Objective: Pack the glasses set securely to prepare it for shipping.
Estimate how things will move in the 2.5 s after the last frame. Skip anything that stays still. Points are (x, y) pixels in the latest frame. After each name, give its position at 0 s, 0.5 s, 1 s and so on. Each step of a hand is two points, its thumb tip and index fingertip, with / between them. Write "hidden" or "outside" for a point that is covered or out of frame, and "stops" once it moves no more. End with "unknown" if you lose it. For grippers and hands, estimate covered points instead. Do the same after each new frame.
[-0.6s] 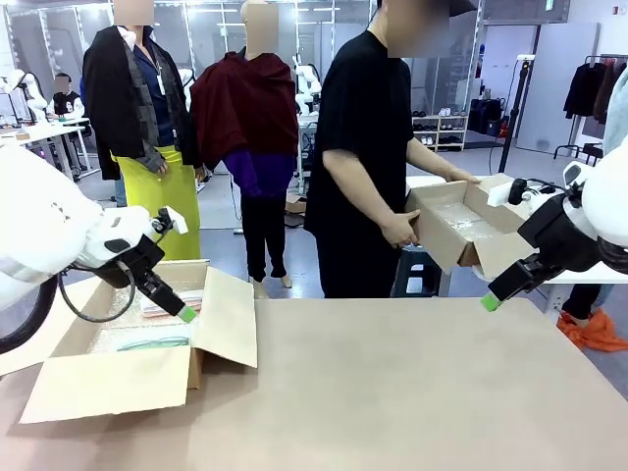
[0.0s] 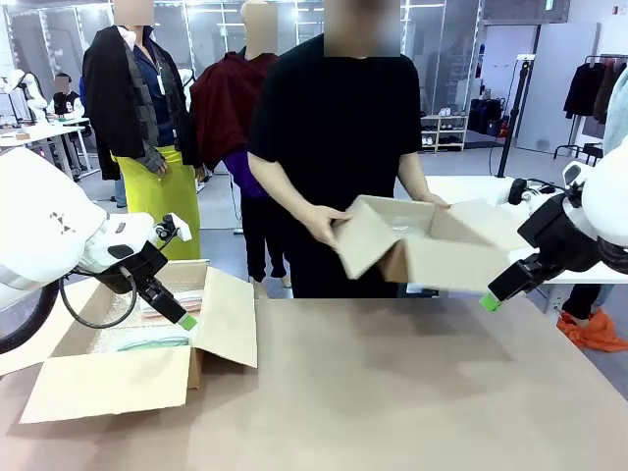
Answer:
cardboard box lined with bubble wrap: (428, 244) (368, 288) (309, 332) stops
hand on the left: (351, 216)/(339, 249) (301, 226)/(289, 246) (251, 236)/(238, 242) (233, 246)/(223, 248) (264, 263)/(257, 273) (283, 268)/(274, 280)
hand on the right: (449, 206)/(440, 216) (404, 236)/(404, 241) (358, 266)/(369, 267) (365, 262)/(370, 275) (408, 266)/(399, 276) (401, 267)/(404, 274)

